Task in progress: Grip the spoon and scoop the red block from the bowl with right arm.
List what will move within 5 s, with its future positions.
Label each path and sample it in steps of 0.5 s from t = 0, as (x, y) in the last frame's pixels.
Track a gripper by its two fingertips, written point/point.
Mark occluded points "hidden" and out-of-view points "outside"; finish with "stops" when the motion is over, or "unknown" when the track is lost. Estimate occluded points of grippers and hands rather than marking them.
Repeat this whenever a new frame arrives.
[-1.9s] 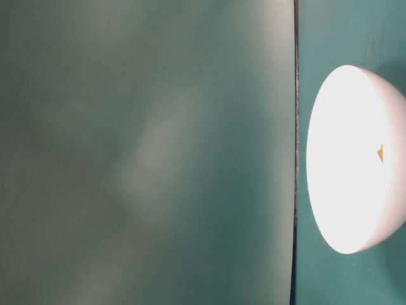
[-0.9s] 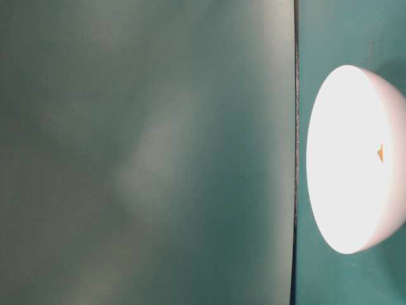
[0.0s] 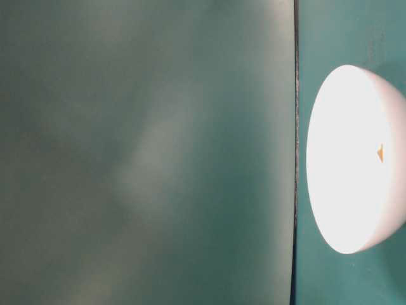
red plastic spoon: hidden hidden hidden hidden hidden hidden hidden (393, 80) (355, 121) (263, 147) (269, 130)
small red block: (385, 153) (385, 153) (385, 153) (385, 153) (385, 153) (385, 153) (385, 153) (383, 157) (377, 167) stops
white bowl: (358, 159) (358, 159) (358, 159) (358, 159) (358, 159) (358, 159) (358, 159) (357, 163) (355, 171) stops
robot's right gripper: outside outside outside outside outside outside outside outside (333, 30)/(331, 43) (210, 77)/(229, 84) (242, 73)/(244, 82)

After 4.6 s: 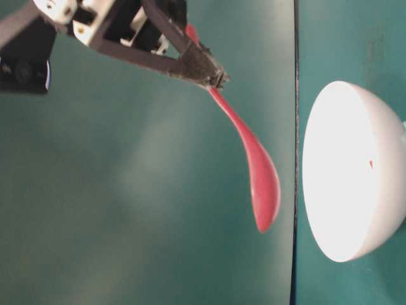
red plastic spoon: (249, 143) (277, 125) (306, 107) (325, 112) (335, 134) (335, 160) (337, 161) (340, 157) (311, 136) (250, 126) (176, 130)
small red block: (377, 167) (377, 167) (377, 167) (378, 175) (375, 193) (365, 218) (364, 220) (362, 218) (320, 189) (250, 169) (174, 170)
robot's right gripper: (200, 78)/(218, 84) (246, 76)/(244, 85) (253, 78)/(246, 88) (280, 87)/(270, 97) (293, 108)/(281, 115) (289, 135)/(277, 139) (301, 144)/(288, 147) (311, 130)/(297, 130) (302, 87)/(289, 91) (233, 52)/(230, 60) (138, 65)/(147, 74)

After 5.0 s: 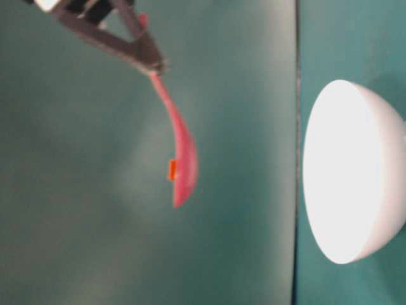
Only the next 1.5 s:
red plastic spoon: (176, 130) (168, 132) (159, 134) (154, 135)
small red block: (175, 170) (167, 172) (159, 174) (155, 175)
robot's right gripper: (147, 64)/(154, 72) (121, 68)/(132, 76) (121, 68)/(132, 77) unknown

